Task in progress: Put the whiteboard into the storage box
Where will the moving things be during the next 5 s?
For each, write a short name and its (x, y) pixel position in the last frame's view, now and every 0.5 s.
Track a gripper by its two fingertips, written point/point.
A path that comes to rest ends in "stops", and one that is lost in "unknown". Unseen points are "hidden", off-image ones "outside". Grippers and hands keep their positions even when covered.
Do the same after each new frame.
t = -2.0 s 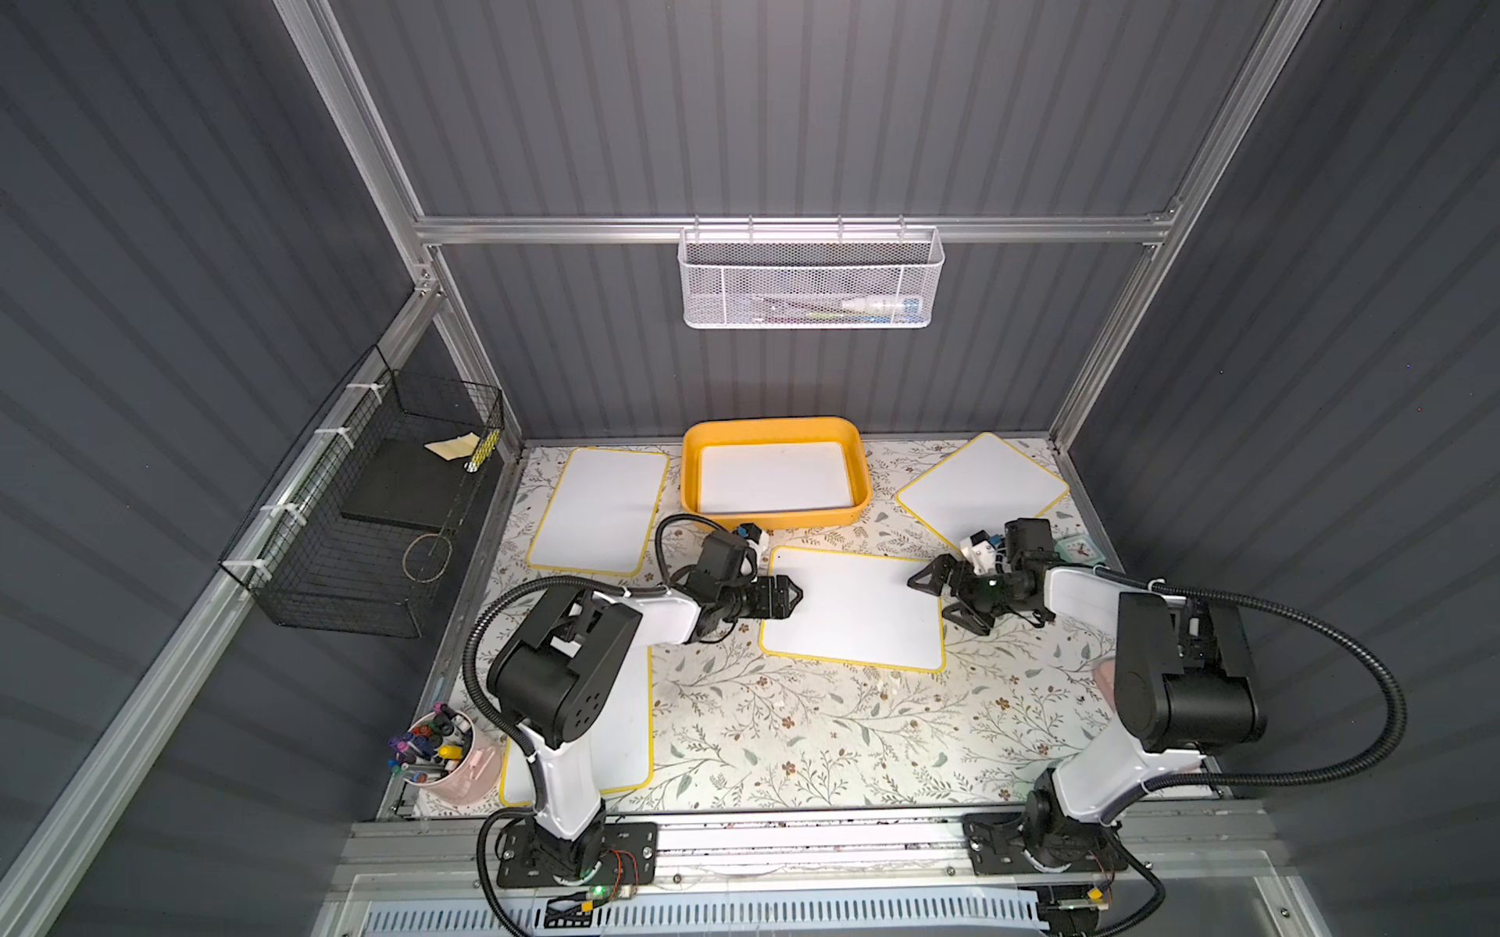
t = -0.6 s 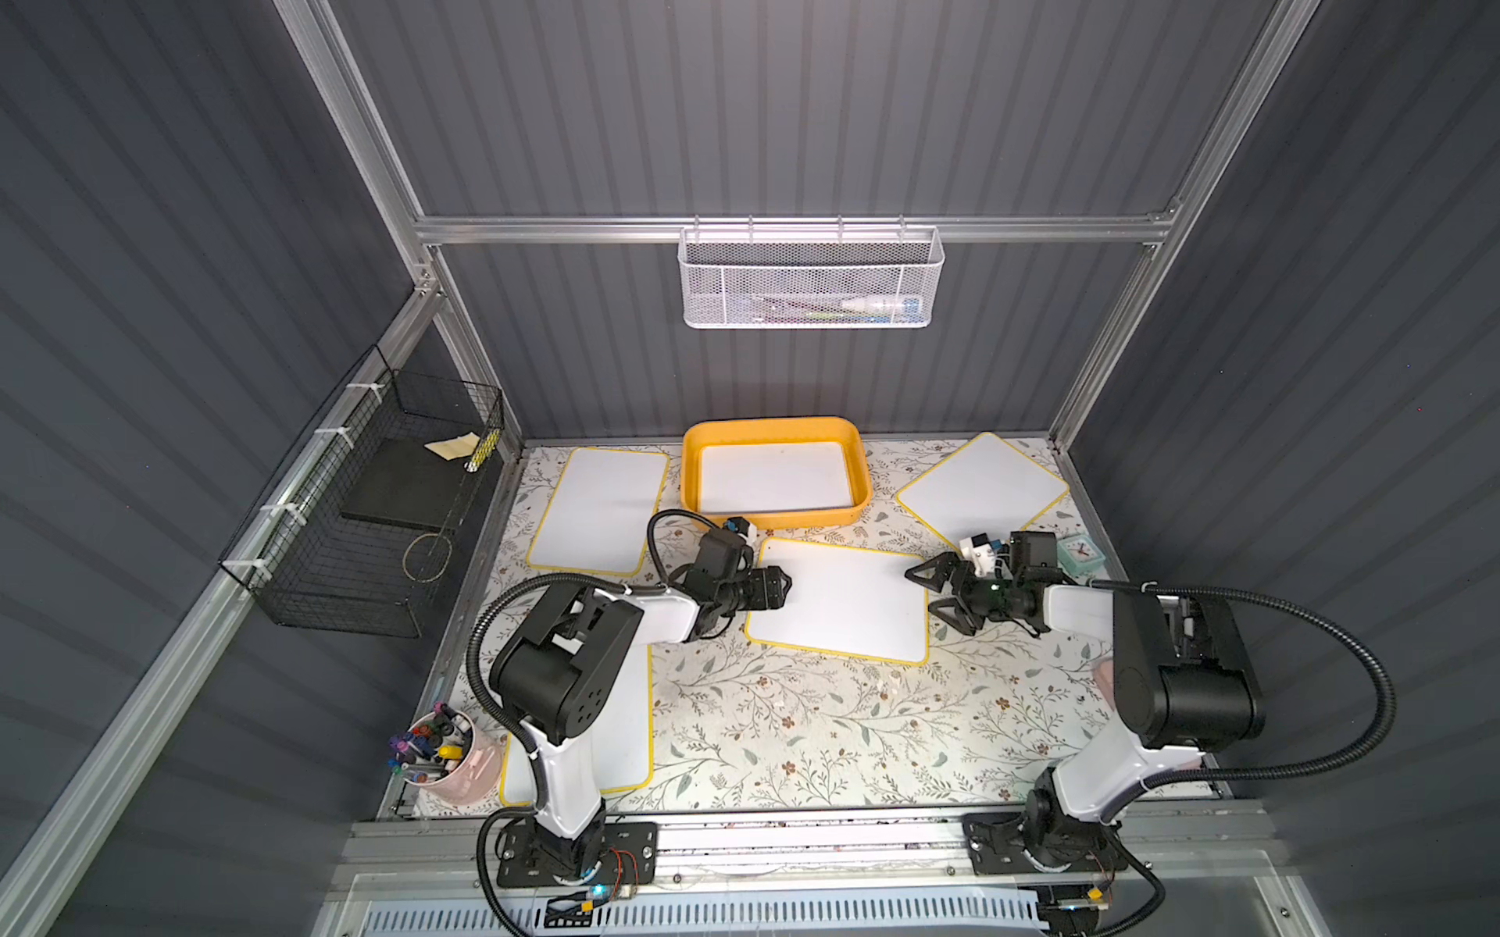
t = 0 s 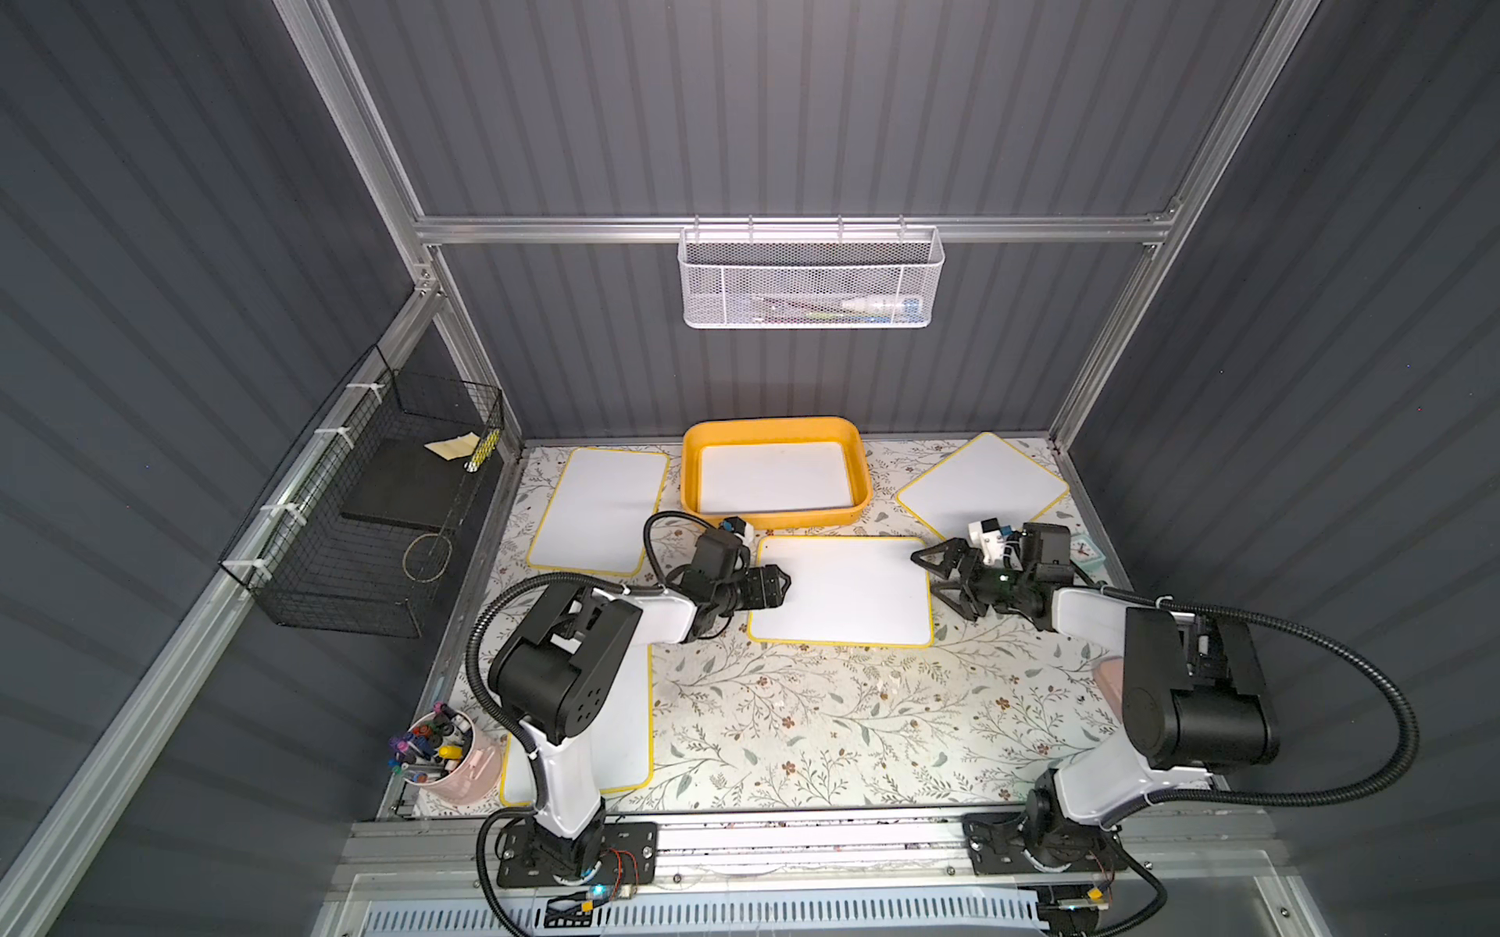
yellow-framed whiteboard: (839, 590) (839, 593) (841, 581) (844, 574) (844, 571) (844, 568) (844, 566) (863, 577) (893, 595) stops
robot's left gripper: (757, 587)/(792, 583) (757, 587)/(792, 583) (757, 587)/(792, 582) (757, 587)/(792, 582) (757, 587)/(792, 582) (757, 587)/(792, 582) (757, 587)/(792, 581) (758, 587)/(792, 582) (805, 619)/(835, 618) (793, 621)/(826, 620) (789, 619)/(823, 617)
robot's right gripper: (910, 557)/(928, 589) (911, 561)/(926, 594) (914, 541)/(925, 574) (912, 526)/(922, 555) (907, 519)/(919, 549) (906, 515)/(919, 545) (906, 509)/(920, 538) (902, 504)/(917, 534) (867, 533)/(878, 565) (913, 560)/(940, 593) (951, 584)/(996, 612)

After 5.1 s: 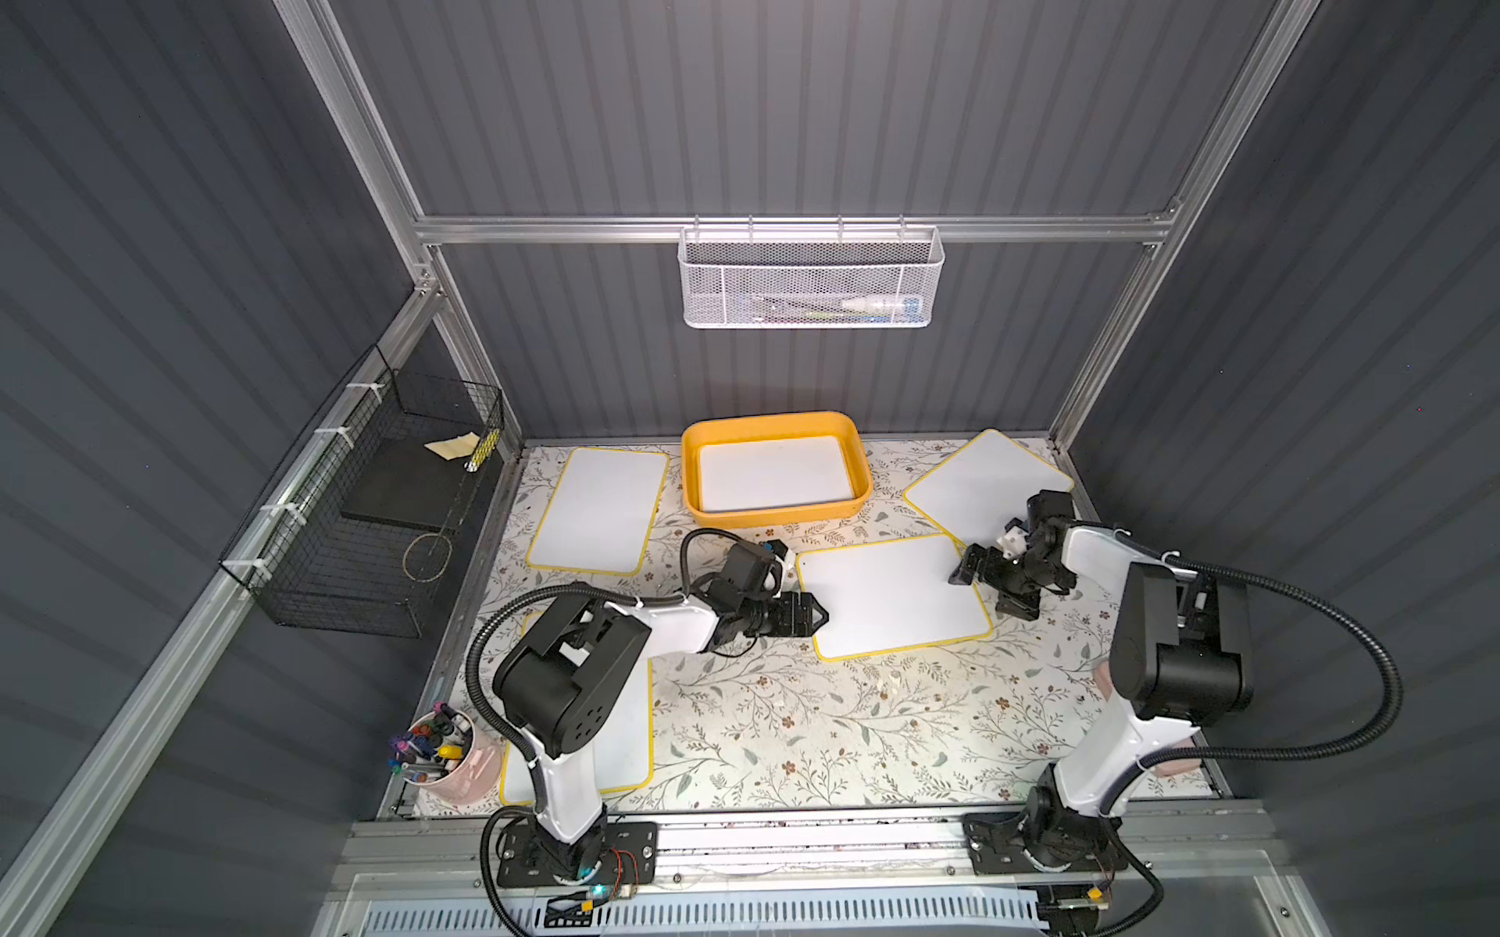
yellow-framed whiteboard: (893, 595) (870, 593) (851, 586) (841, 581) (841, 583) (838, 580) (837, 571) (835, 565) (833, 559) (832, 549) (835, 529)
robot's left gripper: (788, 619)/(823, 617) (784, 610)/(819, 607) (765, 606)/(802, 601) (758, 607)/(794, 599) (756, 611)/(792, 603) (754, 611)/(791, 603) (754, 612)/(790, 603) (754, 612)/(790, 603) (754, 612)/(790, 603) (757, 611)/(793, 601) (792, 618)/(825, 611)
robot's right gripper: (951, 582)/(996, 608) (922, 580)/(958, 606) (902, 570)/(932, 594) (894, 549)/(919, 573) (892, 562)/(921, 585) (891, 554)/(917, 578) (893, 531)/(915, 552) (894, 520)/(911, 541) (893, 509)/(906, 532) (893, 491)/(902, 514) (858, 504)/(866, 530)

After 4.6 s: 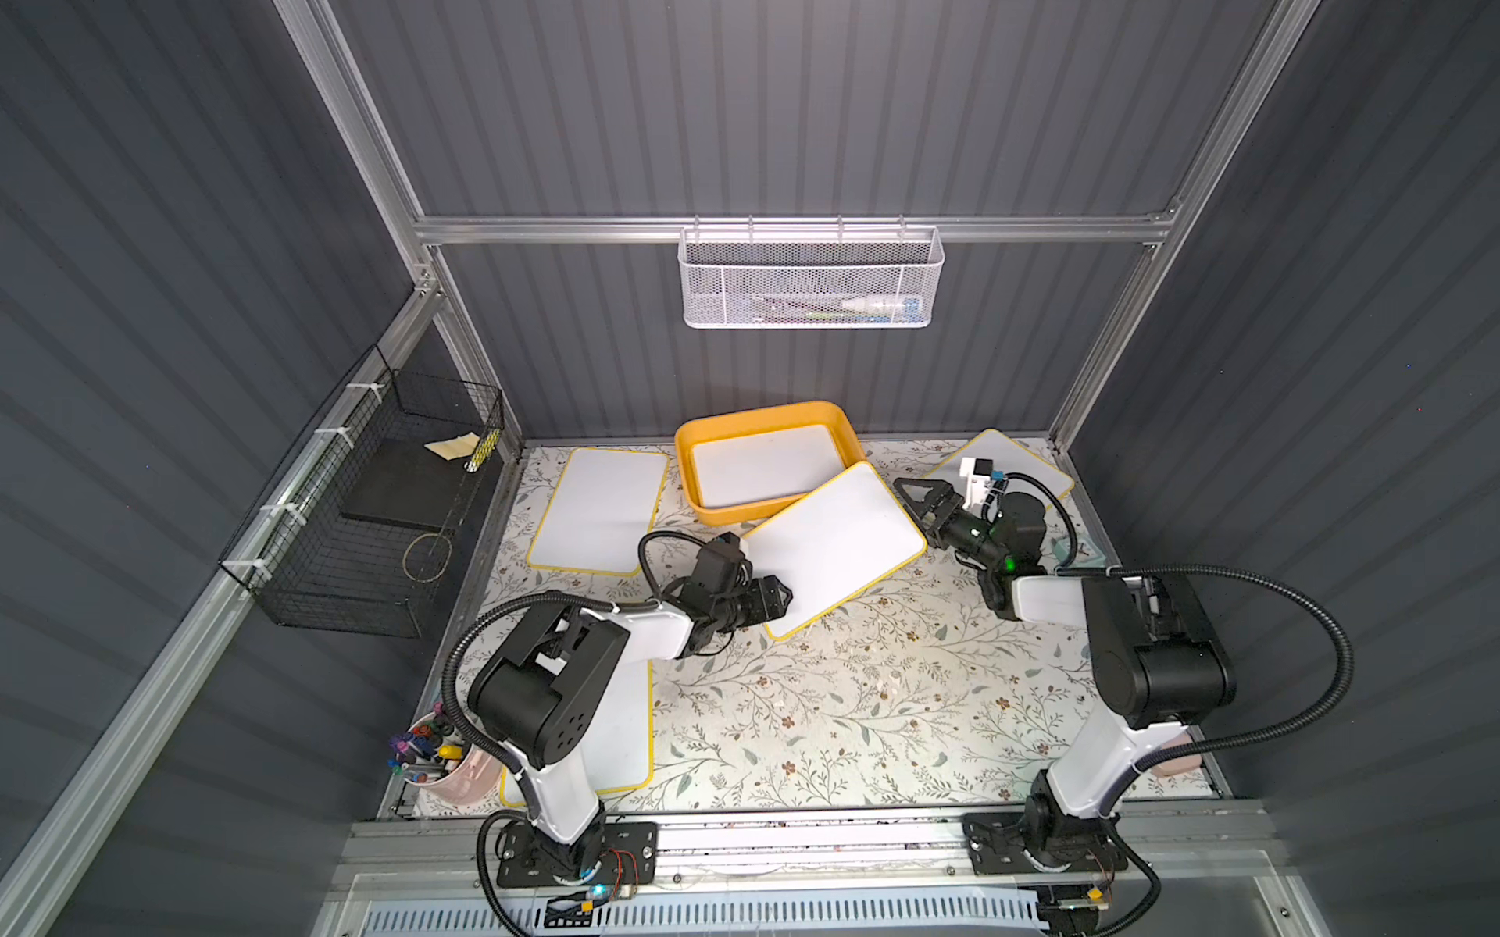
robot's left gripper: (758, 610)/(793, 600) (796, 621)/(828, 614) (800, 628)/(832, 622) (798, 634)/(831, 627) (793, 637)/(827, 630) (759, 642)/(798, 636) (755, 625)/(790, 611) (780, 616)/(796, 603) (789, 564)/(789, 563) (785, 568)/(786, 567) (775, 565)/(775, 564)
robot's right gripper: (891, 485)/(900, 508) (858, 502)/(866, 529) (853, 502)/(864, 526) (860, 517)/(872, 534) (863, 547)/(873, 563) (871, 551)/(881, 568) (878, 555)/(886, 571) (879, 557)/(886, 574) (888, 556)/(895, 575) (890, 552)/(898, 575) (904, 559)/(912, 587)

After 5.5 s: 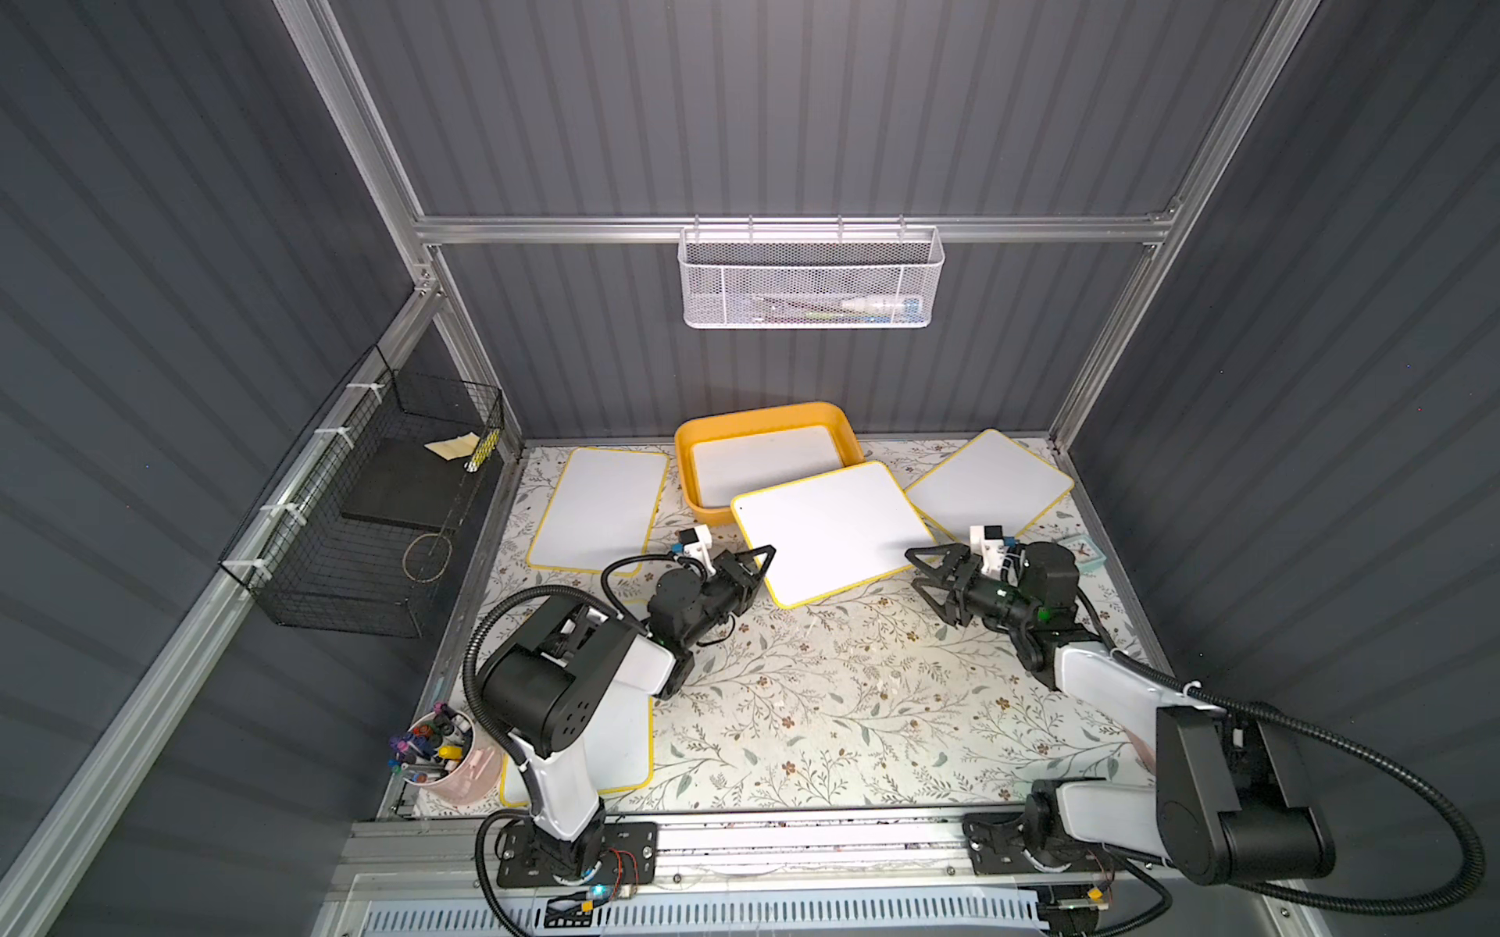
yellow-framed whiteboard: (834, 534) (830, 520) (825, 507) (820, 489) (820, 476) (820, 462) (802, 459) (778, 459) (765, 456) stops
robot's left gripper: (771, 549)/(771, 547) (767, 540)/(767, 538) (765, 531)/(765, 529) (762, 519)/(762, 518) (761, 537)/(764, 523) (705, 534)/(721, 505) (669, 567)/(705, 540) (665, 577)/(703, 552) stops
robot's right gripper: (908, 553)/(914, 582) (875, 544)/(887, 570) (865, 514)/(875, 538) (866, 501)/(870, 510) (862, 487)/(862, 490) (857, 459)/(858, 462) (843, 444)/(844, 446) (818, 444)/(822, 452) (790, 446)/(799, 461) (778, 467)/(794, 489) (773, 475)/(792, 497)

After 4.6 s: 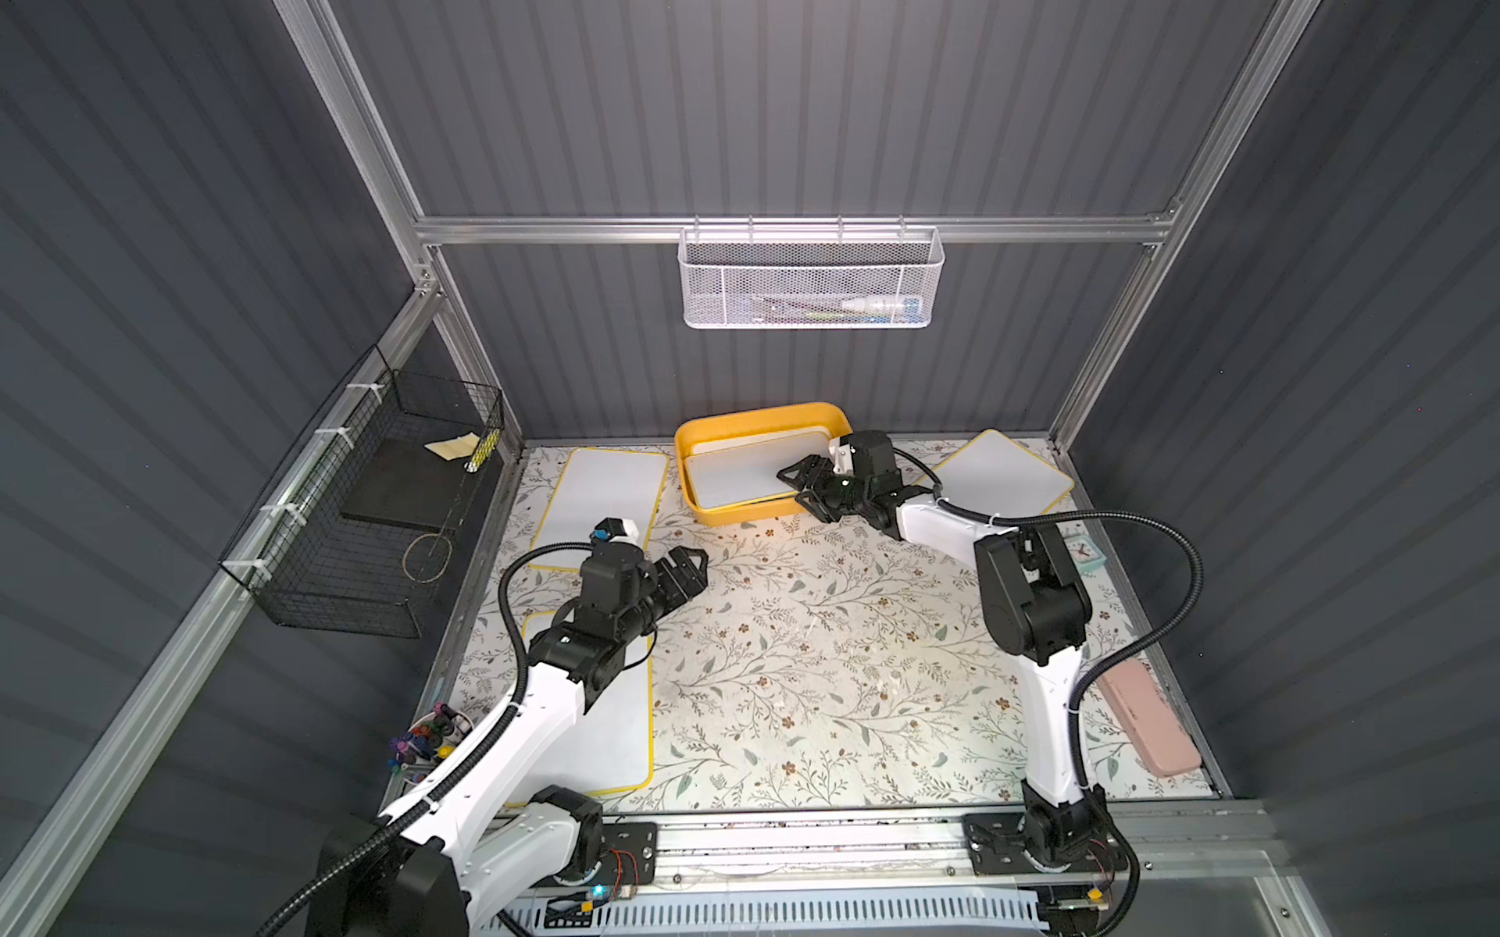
robot's left gripper: (665, 580)/(704, 554) (668, 582)/(706, 557) (681, 589)/(719, 565) (716, 600)/(754, 580) (725, 606)/(763, 588) (724, 608)/(763, 590) (724, 609)/(762, 591) (724, 609)/(763, 591) (726, 610)/(764, 592) (733, 617)/(771, 599) (737, 618)/(775, 601)
robot's right gripper: (778, 473)/(795, 495) (770, 470)/(791, 491) (791, 506)/(819, 520) (904, 529)/(941, 542) (931, 524)/(971, 532) (922, 530)/(960, 538) (904, 537)/(935, 550) (872, 553)/(902, 566) (929, 510)/(965, 522) (912, 526)/(945, 540) (906, 536)/(939, 549)

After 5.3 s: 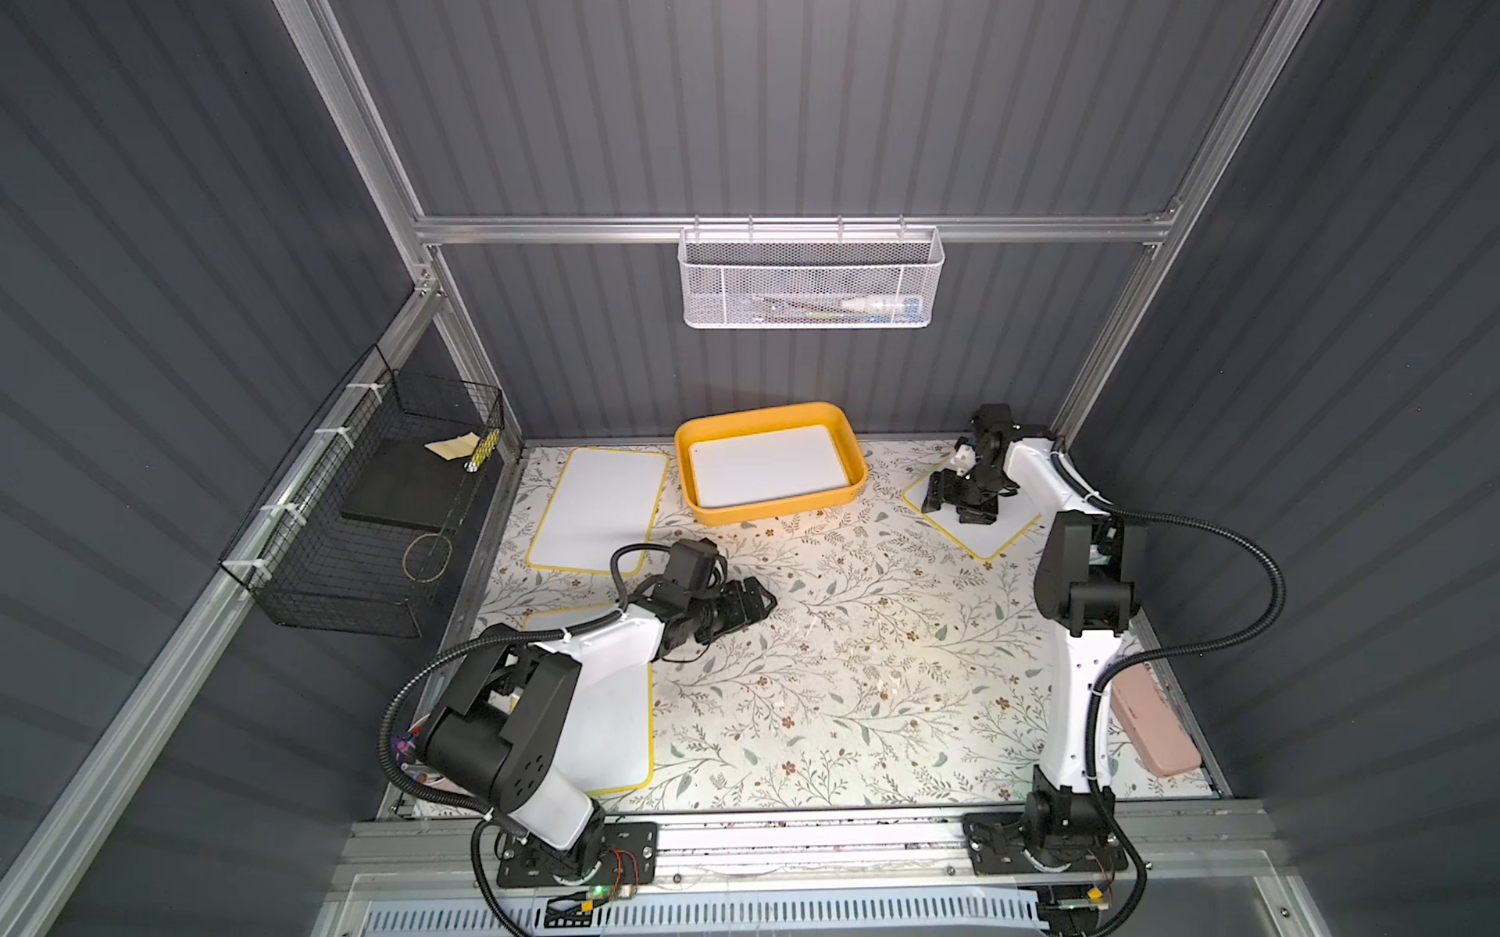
yellow-framed whiteboard: (987, 487) (987, 487) (982, 496) (964, 514) (955, 525) (956, 525) (956, 525) (956, 525) (956, 525) (933, 536) (882, 559)
robot's right gripper: (923, 510)/(959, 521) (924, 526)/(961, 535) (920, 533)/(955, 541) (891, 560)/(926, 568) (838, 625)/(873, 630) (924, 524)/(960, 538) (985, 479)/(1019, 497) (993, 479)/(1024, 499) (1003, 477)/(1034, 499) (987, 484)/(1015, 508) (919, 537)/(953, 555)

